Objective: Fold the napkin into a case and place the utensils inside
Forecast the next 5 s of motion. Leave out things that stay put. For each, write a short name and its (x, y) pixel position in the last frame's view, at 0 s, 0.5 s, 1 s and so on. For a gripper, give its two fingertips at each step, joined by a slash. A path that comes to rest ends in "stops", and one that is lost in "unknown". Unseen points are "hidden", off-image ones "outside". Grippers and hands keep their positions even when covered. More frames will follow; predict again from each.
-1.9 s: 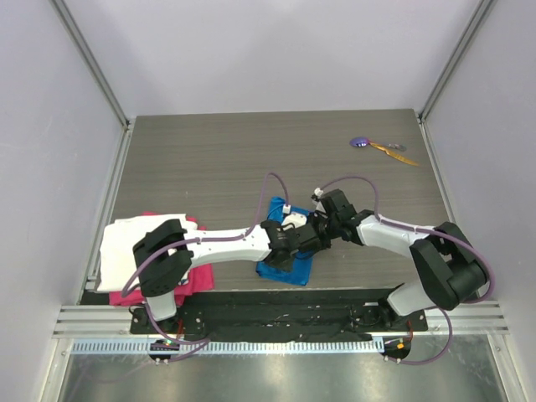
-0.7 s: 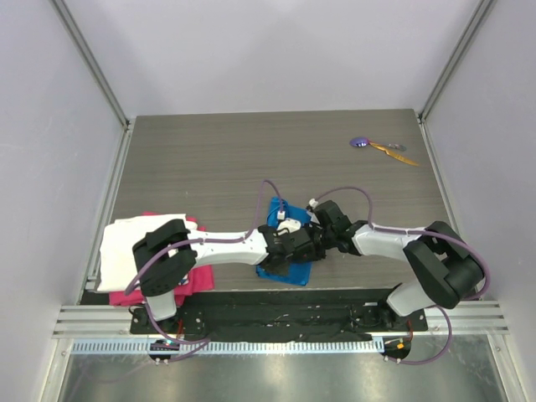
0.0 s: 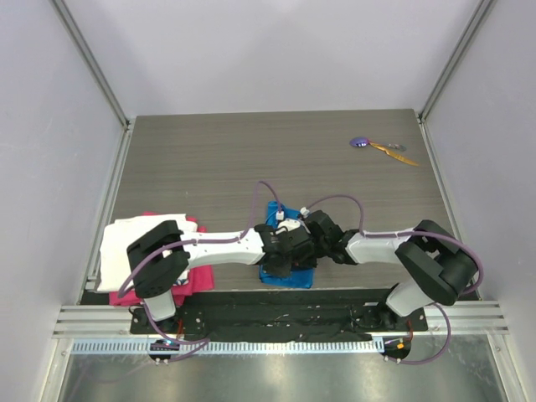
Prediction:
blue napkin: (288, 247) (288, 247) (289, 250) (288, 250) (289, 249) (287, 244) (286, 244) (285, 243) (282, 241) stops
robot's left gripper: (280, 274)/(280, 274) (281, 273)/(281, 273) (283, 274)/(283, 274) (280, 279)/(280, 279) (281, 279)/(282, 279) (271, 244)/(278, 244) (258, 207)/(259, 207) (266, 209)/(267, 209) (275, 206)/(275, 206) (271, 204)/(275, 203) (263, 199)/(264, 199)
robot's right gripper: (282, 269)/(282, 269) (287, 266)/(287, 266) (286, 277)/(286, 277) (289, 275)/(290, 275) (298, 273)/(298, 273) (303, 258)/(304, 258) (297, 228)/(298, 228) (291, 227)/(291, 227) (288, 226)/(288, 226) (291, 227)/(291, 227) (270, 234)/(272, 234)

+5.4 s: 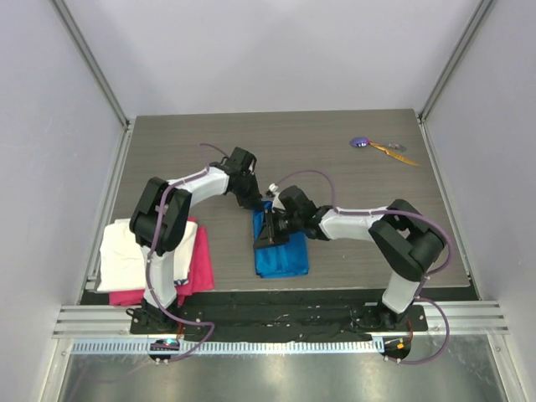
robot's left gripper: (263, 208)/(263, 208) (263, 207)/(264, 207) (263, 207)/(264, 206) (251, 198)/(273, 192) (302, 233)/(323, 236) (299, 243)/(315, 246) (300, 249)/(301, 249) (293, 250)/(294, 250) (295, 252)/(295, 252) (298, 252)/(299, 252) (288, 245)/(296, 244)
robot's right gripper: (254, 247)/(256, 247) (256, 263)/(257, 264) (261, 275)/(262, 275) (303, 217)/(317, 223) (345, 220)/(367, 234) (346, 222)/(367, 235) (343, 222)/(363, 234) (317, 226)/(333, 237) (298, 231)/(308, 238) (298, 232)/(299, 233) (300, 232)/(300, 232)

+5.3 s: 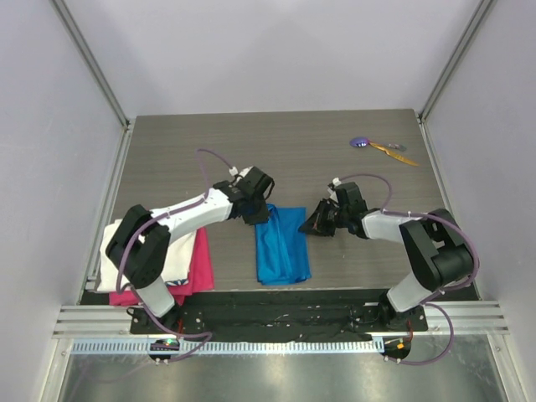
robot's left gripper: (266, 221)/(267, 221) (273, 225)/(273, 225) (276, 227)/(276, 227) (268, 234)/(268, 233) (270, 238)/(270, 238) (265, 241)/(268, 240) (262, 244)/(271, 241) (263, 248)/(275, 244) (266, 248)/(271, 247) (267, 248)/(271, 247) (249, 224)/(258, 219)
robot's right gripper: (301, 230)/(301, 230) (291, 226)/(291, 226) (279, 229)/(279, 229) (280, 228)/(280, 228) (275, 229)/(275, 229) (271, 229)/(271, 229) (269, 229)/(271, 230) (267, 228)/(272, 231) (261, 218)/(275, 222) (260, 211)/(271, 212) (263, 214)/(273, 213)

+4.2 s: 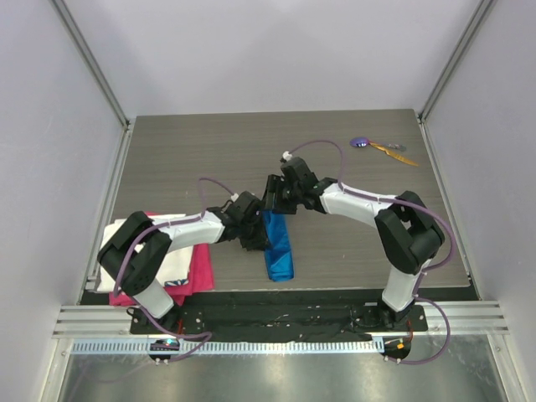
robot's left gripper: (266, 248)/(271, 247) (266, 249)/(271, 247) (236, 209)/(243, 203) (229, 211)/(236, 206) (230, 212)/(236, 209) (233, 216)/(239, 212) (232, 216)/(239, 212) (241, 219)/(248, 216) (256, 213)/(260, 213) (262, 218)/(266, 218) (262, 217)/(269, 218)
robot's right gripper: (259, 209)/(273, 212) (262, 214)/(273, 215) (263, 213)/(272, 213) (258, 206)/(266, 205) (262, 208)/(270, 207) (261, 211)/(269, 210) (259, 213)/(266, 211) (265, 212)/(265, 212) (274, 213)/(274, 213) (276, 217)/(276, 217) (277, 217)/(277, 217)

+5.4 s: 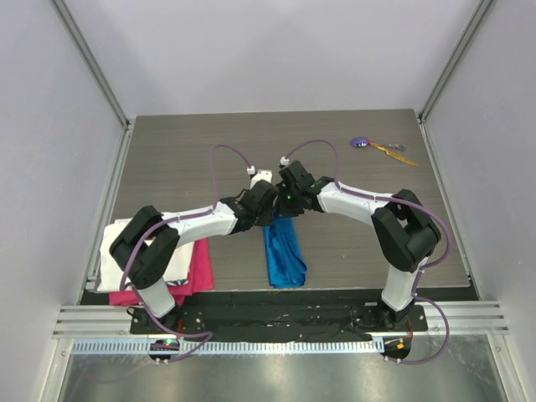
robot's left gripper: (261, 216)/(269, 217) (263, 221)/(270, 222) (265, 222)/(269, 222) (263, 219)/(271, 220) (265, 217)/(270, 217) (266, 215)/(270, 216) (267, 215)/(269, 215) (260, 218)/(261, 218) (257, 216)/(258, 216) (252, 216)/(256, 216) (254, 214)/(260, 214)
robot's right gripper: (277, 216)/(277, 216) (278, 217)/(278, 217) (277, 218)/(277, 218) (277, 220)/(277, 220) (276, 221)/(276, 221) (276, 221)/(276, 221) (275, 222)/(275, 222) (266, 217)/(266, 217) (262, 218)/(263, 218) stops

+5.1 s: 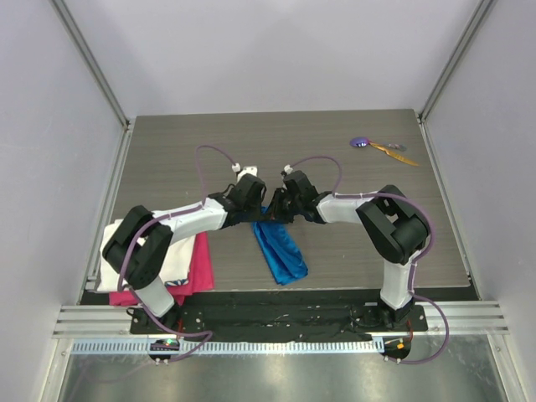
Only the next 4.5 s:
blue napkin: (279, 246) (276, 247) (271, 247) (268, 244) stops
robot's left gripper: (253, 214)/(260, 214) (254, 216)/(256, 216) (248, 219)/(248, 219) (248, 216)/(248, 216) stops
robot's right gripper: (262, 220)/(263, 220) (262, 221)/(262, 221) (252, 223)/(253, 223) (249, 217)/(250, 217) (246, 215)/(252, 216) (249, 218)/(254, 219) (250, 220)/(251, 220) (248, 222)/(248, 222) (253, 219)/(254, 219) (243, 220)/(244, 220)

